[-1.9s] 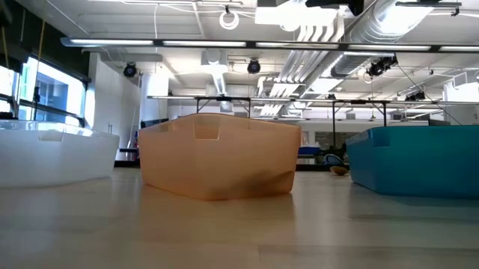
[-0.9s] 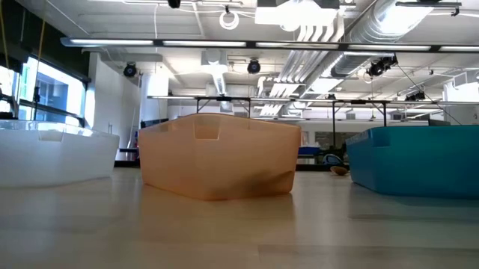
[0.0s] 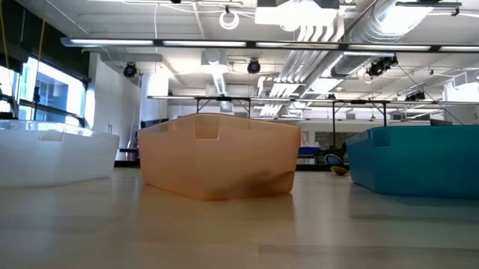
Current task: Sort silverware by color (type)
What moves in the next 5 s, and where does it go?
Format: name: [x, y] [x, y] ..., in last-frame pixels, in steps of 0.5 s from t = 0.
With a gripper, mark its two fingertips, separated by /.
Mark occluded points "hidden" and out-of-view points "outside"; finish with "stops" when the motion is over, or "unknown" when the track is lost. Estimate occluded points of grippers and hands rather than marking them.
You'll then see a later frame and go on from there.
dark blue plastic utensil: hidden [241, 3] [244, 2] [246, 3] [248, 4] [251, 7] [253, 9] [253, 9] [261, 10] [296, 7] [332, 0]
robot's right gripper: outside outside outside outside outside outside/[242, 0] outside outside outside outside outside

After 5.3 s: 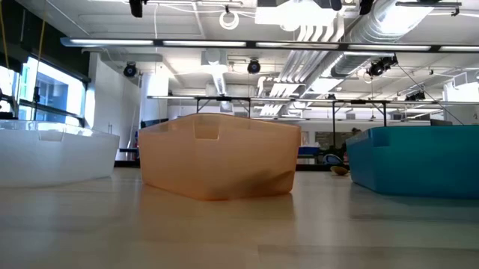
dark blue plastic utensil: [333, 0] [333, 0] [333, 0] [333, 0] hidden [451, 96] [445, 112] hidden hidden hidden hidden
robot's right gripper: outside outside outside outside outside [406, 109]/[408, 111] [401, 128]/[404, 130] [396, 158]/[399, 158] [401, 183]/[403, 183] [404, 185]/[414, 187] [404, 185]/[416, 188]

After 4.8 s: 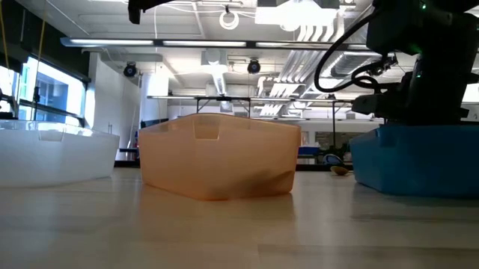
robot's right gripper: [403, 185]/[415, 187] [401, 184]/[419, 188] [403, 181]/[423, 185] [397, 105]/[408, 107] [394, 41]/[400, 49] outside outside outside stops

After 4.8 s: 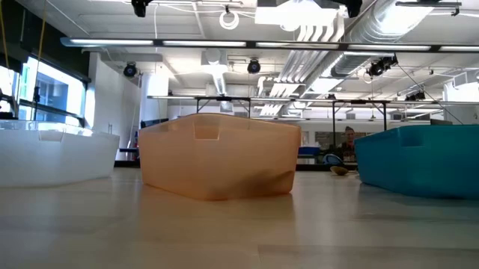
robot's right gripper: outside outside outside/[335, 8] outside outside outside outside outside outside outside outside

